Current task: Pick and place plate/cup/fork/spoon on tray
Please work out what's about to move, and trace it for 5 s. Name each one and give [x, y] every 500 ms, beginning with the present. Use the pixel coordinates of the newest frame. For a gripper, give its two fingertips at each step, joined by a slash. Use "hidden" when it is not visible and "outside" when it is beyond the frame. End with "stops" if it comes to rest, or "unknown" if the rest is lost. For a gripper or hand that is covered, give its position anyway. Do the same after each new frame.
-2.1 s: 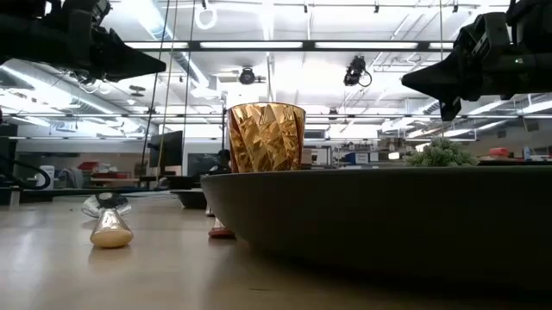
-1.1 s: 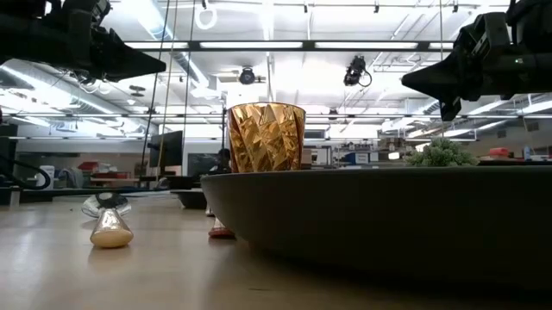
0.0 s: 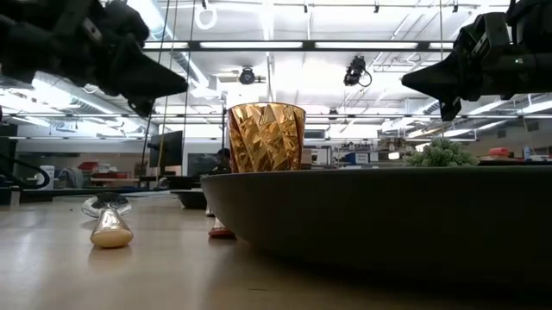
gold faceted cup: [267, 164] [267, 164] [267, 164] [266, 164] [265, 164] [279, 140] [328, 153] [351, 160] [361, 165] [358, 171] [358, 173]
left gripper: [187, 88]/[187, 83] [229, 90]/[227, 71] [264, 122]/[284, 114] [265, 136]/[264, 135] [252, 143]/[250, 142] [273, 124]/[273, 121] [310, 139]/[312, 136] [331, 145]/[334, 143] [342, 152]/[345, 149] [335, 156]/[341, 154] [322, 158]/[332, 156]

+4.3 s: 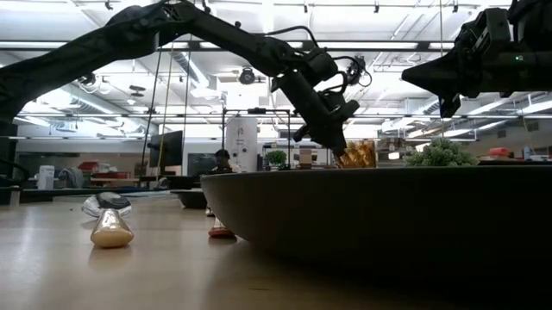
gold faceted cup: [358, 171] [358, 172] [360, 173] [373, 173] stops
left gripper: [340, 156]/[344, 153] [327, 157]/[336, 155] [322, 160]/[332, 159] [347, 171]/[351, 169] [349, 171]/[354, 169] [319, 167]/[323, 166] [295, 163]/[299, 163] [285, 164]/[290, 162] [275, 171]/[283, 166] [268, 186]/[282, 179] [266, 186]/[276, 183]

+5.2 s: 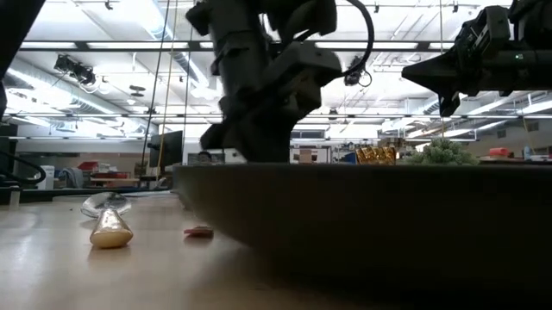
dark round plate: [392, 216] [377, 206] [363, 195] [353, 187] [363, 186] stops
left gripper: [268, 182]/[276, 178] [274, 181]/[281, 178] [281, 181]/[286, 178] [287, 181]/[292, 177] [292, 182]/[298, 175] [281, 171]/[291, 171] [262, 168]/[277, 168] [244, 165]/[263, 165] [224, 178]/[246, 178] [206, 190]/[229, 191] [212, 188]/[216, 188]

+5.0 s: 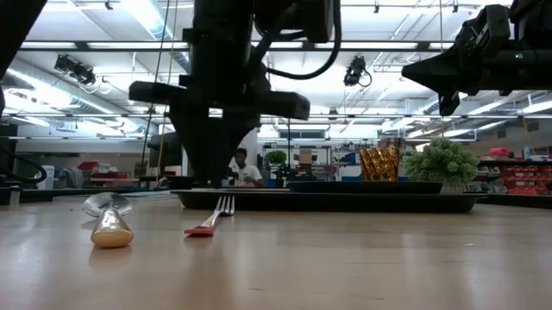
red-handled fork: [210, 220] [210, 220] [210, 220] [210, 220] [210, 220] [209, 220] [205, 220] [202, 207] [235, 166] [255, 181] [256, 196]
left gripper: [212, 188]/[216, 188] [184, 179]/[189, 179] [167, 165]/[171, 165] [176, 163]/[185, 163] [206, 175]/[236, 174] [195, 207]/[230, 210] [202, 217]/[216, 220] [215, 209]/[222, 210] [249, 169]/[254, 170] [260, 175]/[267, 175] [258, 193]/[268, 193]

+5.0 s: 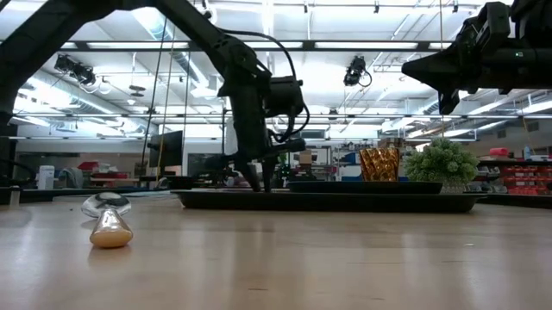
wooden-handled spoon: [109, 221] [109, 221] [109, 221] [109, 221] [104, 221] [82, 221] [60, 220] stops
left gripper: [258, 193]/[268, 193] [213, 186]/[221, 186] [172, 179]/[177, 179] [140, 178]/[153, 178] [88, 189]/[128, 188] [46, 207]/[91, 208] [4, 224]/[54, 229] [60, 213]/[85, 217] [56, 187]/[65, 187] [51, 181]/[63, 183] [46, 175]/[60, 178]

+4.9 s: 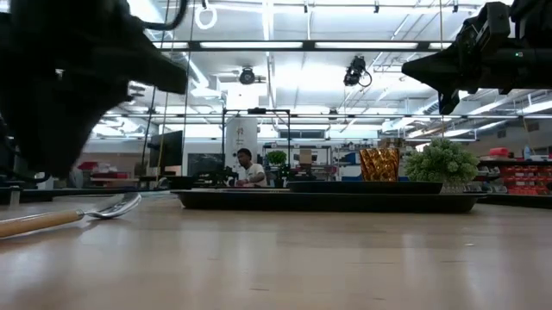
wooden-handled spoon: [60, 218] [60, 218] [60, 218] [60, 218] [60, 218] [60, 217] [78, 201] [122, 164] [185, 172] [226, 185] [231, 196]
left gripper: [47, 176]/[61, 179] [39, 170]/[54, 173] [31, 164]/[47, 166] [47, 195]/[91, 194] [62, 216]/[101, 218] [66, 220]/[88, 222] [94, 207]/[104, 210] [156, 171]/[163, 172] [199, 175]/[206, 177] [228, 184]/[235, 185] [232, 192]/[241, 193]

